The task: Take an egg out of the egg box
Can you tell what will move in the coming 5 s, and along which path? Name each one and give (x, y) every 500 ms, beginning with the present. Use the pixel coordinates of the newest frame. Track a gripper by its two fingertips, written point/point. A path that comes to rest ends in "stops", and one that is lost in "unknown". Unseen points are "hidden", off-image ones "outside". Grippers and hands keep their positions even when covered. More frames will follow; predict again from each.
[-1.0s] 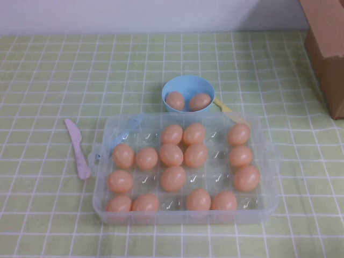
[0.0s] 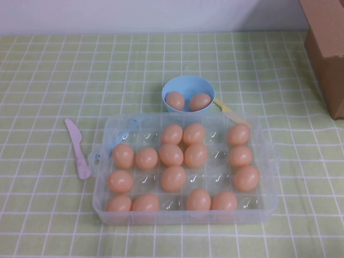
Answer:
brown egg: (173, 178) (173, 178) (173, 178) (173, 178) (173, 178) (173, 178) (173, 178) (172, 178) (175, 153) (182, 89) (188, 66)
robot's left gripper: outside outside outside (33, 223)/(33, 223) (104, 198)/(104, 198) (163, 167)/(164, 168) (168, 160)/(187, 180) (161, 164)/(180, 182) (167, 170)/(180, 181) (177, 83)/(193, 96) (178, 63)/(195, 71)

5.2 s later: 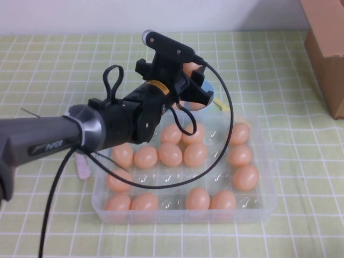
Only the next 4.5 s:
brown egg: (191, 68) (190, 77) (194, 89) (197, 93) stops
robot's left gripper: (184, 63)/(200, 70) (181, 74)/(197, 81) (179, 59)/(199, 67) (141, 79)/(143, 80) (49, 132)/(49, 133) (56, 184)/(56, 184) (48, 189)/(48, 189) outside outside outside

